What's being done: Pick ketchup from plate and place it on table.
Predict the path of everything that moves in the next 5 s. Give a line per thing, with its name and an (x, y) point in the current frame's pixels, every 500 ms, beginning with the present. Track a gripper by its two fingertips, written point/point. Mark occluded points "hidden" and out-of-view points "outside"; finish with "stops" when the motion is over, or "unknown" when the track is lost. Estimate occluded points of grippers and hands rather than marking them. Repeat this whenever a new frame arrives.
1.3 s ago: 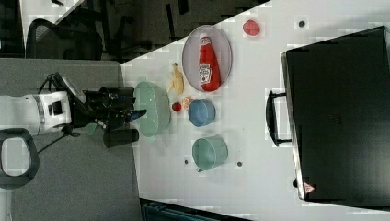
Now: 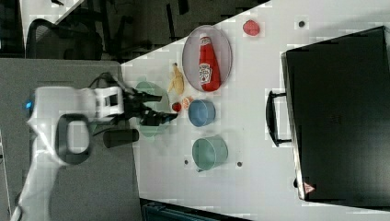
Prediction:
red ketchup bottle: (208, 65) (208, 65) (208, 65) (209, 65) (209, 63) (206, 65) (201, 70) (170, 80) (160, 96) (197, 127) (225, 141)
black robot gripper: (161, 98)/(178, 115) (178, 88)/(192, 101) (194, 78)/(206, 87) (209, 67)/(218, 73) (209, 60)/(216, 63) (205, 60)/(213, 62) (201, 64)/(209, 67) (168, 76)/(179, 78) (157, 94)/(169, 96) (196, 122)/(207, 127) (225, 136)/(236, 140)

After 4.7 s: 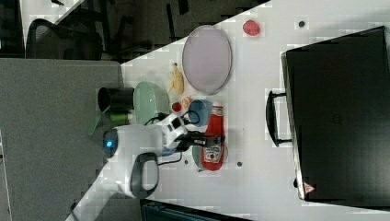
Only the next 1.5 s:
red ketchup bottle: (214, 140) (229, 140) (239, 138) (239, 138)
black robot gripper: (213, 135)/(224, 140) (222, 133)/(235, 139) (209, 125)/(228, 133) (159, 124)/(178, 141)

